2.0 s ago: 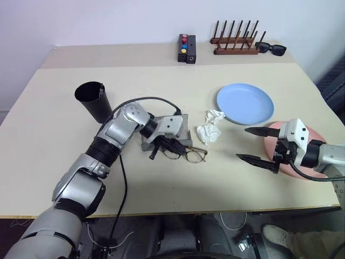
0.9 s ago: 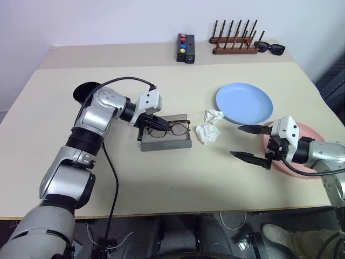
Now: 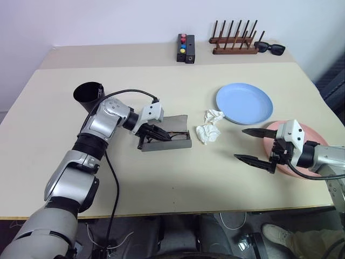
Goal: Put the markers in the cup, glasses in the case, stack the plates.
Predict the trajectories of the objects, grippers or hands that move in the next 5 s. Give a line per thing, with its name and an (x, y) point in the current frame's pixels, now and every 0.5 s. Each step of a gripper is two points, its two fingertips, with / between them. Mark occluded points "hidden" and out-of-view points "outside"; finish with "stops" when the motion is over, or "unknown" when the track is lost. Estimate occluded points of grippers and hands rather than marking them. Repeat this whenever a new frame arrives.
gray glasses case: (165, 133) (165, 138) (165, 138) (165, 139) (165, 141) (167, 146) (169, 151) stops
left gripper: (171, 140)/(171, 138) (167, 146)/(168, 132) (168, 105)/(164, 90) (156, 113)/(157, 111) (156, 128)/(157, 126) (157, 133)/(158, 132) (161, 136)/(162, 134) (166, 133)/(164, 123) (180, 133)/(172, 110) (200, 131)/(191, 107) (201, 141)/(197, 115)
right gripper: (233, 155)/(241, 131) (233, 154)/(241, 129) (232, 151)/(240, 126) (231, 150)/(240, 126) (230, 150)/(239, 126) (230, 150)/(239, 126) (229, 151)/(238, 126) (233, 148)/(243, 125) (245, 147)/(259, 128) (263, 151)/(281, 138) (261, 152)/(281, 141)

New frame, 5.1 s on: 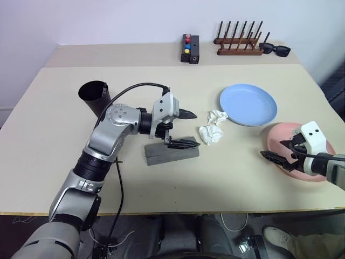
pink plate: (302, 152) (302, 152) (298, 146) (293, 138) (291, 121) (275, 96) (247, 95) (239, 96) (235, 96) stops
blue plate: (248, 105) (248, 105) (245, 103) (240, 101) (238, 98) stops
left gripper: (201, 144)/(197, 117) (197, 147)/(195, 120) (195, 149)/(193, 122) (191, 151)/(190, 125) (189, 150)/(188, 124) (187, 148)/(185, 122) (184, 146)/(180, 121) (182, 145)/(177, 120) (178, 142)/(172, 119) (173, 142)/(167, 119) (172, 144)/(166, 120)
right gripper: (260, 152)/(279, 142) (256, 155)/(275, 145) (259, 151)/(272, 143) (263, 147)/(269, 143) (267, 129)/(270, 127) (252, 109)/(255, 105) (228, 107)/(233, 101) (219, 107)/(230, 92) (221, 117)/(235, 99) (214, 141)/(225, 125) (202, 139)/(209, 128)

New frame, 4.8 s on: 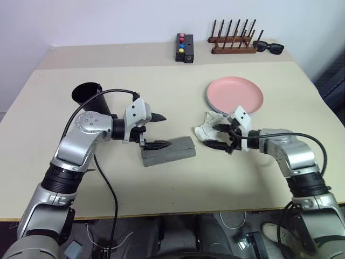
larger crumpled white tissue: (206, 133) (206, 133) (217, 125) (229, 100) stops
left gripper: (172, 143)/(167, 119) (170, 146)/(164, 122) (165, 144)/(159, 119) (166, 135)/(156, 112) (168, 131)/(157, 108) (170, 127)/(157, 105) (170, 127)/(157, 105) (170, 129)/(157, 108) (170, 135)/(157, 113) (168, 138)/(155, 117) (168, 138)/(155, 117)
right gripper: (202, 142)/(212, 127) (202, 134)/(205, 129) (214, 126)/(217, 124) (225, 99)/(227, 96) (225, 100)/(228, 97) (225, 101)/(229, 98) (222, 98)/(234, 88) (216, 120)/(227, 108) (213, 123)/(224, 111) (211, 122)/(221, 111) (211, 126)/(222, 114)

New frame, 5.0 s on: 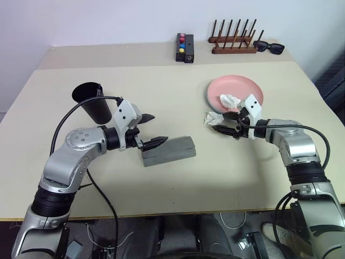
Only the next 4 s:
smaller crumpled white tissue: (213, 119) (212, 118) (213, 112) (223, 88) (230, 90) (237, 93) (242, 94) (245, 95) (246, 96)
left gripper: (168, 138)/(155, 117) (168, 137)/(155, 117) (169, 138)/(156, 117) (169, 137)/(155, 117) (165, 134)/(150, 115) (161, 130)/(145, 112) (148, 135)/(131, 117) (124, 152)/(104, 135) (126, 152)/(106, 134)
right gripper: (211, 126)/(222, 114) (215, 121)/(218, 118) (217, 115)/(219, 113) (226, 93)/(229, 90) (226, 99)/(233, 91) (226, 106)/(237, 92) (237, 119)/(250, 100) (257, 139)/(272, 121) (267, 142)/(283, 126)

